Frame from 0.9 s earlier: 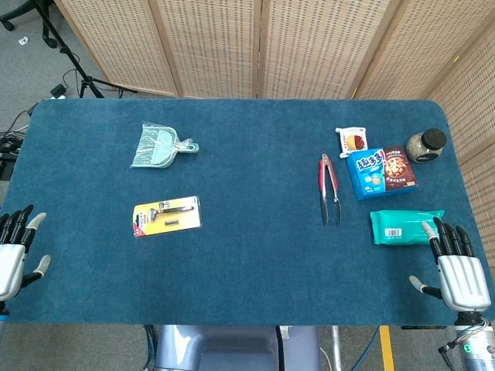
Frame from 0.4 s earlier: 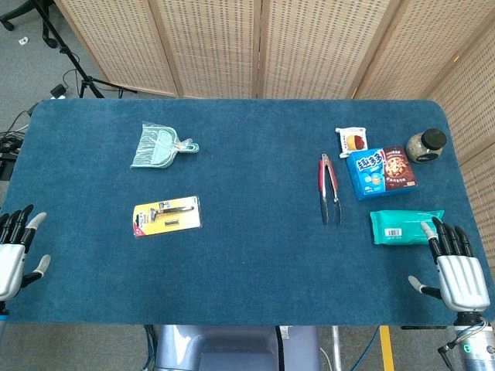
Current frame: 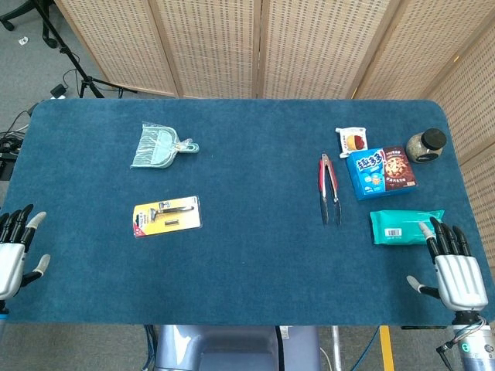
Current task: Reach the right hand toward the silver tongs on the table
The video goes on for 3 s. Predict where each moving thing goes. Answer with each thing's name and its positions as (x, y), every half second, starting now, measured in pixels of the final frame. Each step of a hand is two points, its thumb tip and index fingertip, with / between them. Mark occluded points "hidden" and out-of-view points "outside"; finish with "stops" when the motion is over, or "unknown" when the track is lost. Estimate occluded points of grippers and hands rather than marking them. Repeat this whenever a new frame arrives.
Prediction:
right robot hand: (409, 278)/(422, 224) (408, 278)/(421, 224) (398, 253)/(408, 202) (368, 233)/(366, 189) (343, 226)/(337, 189) (341, 230)/(333, 197) (336, 237)/(328, 204)

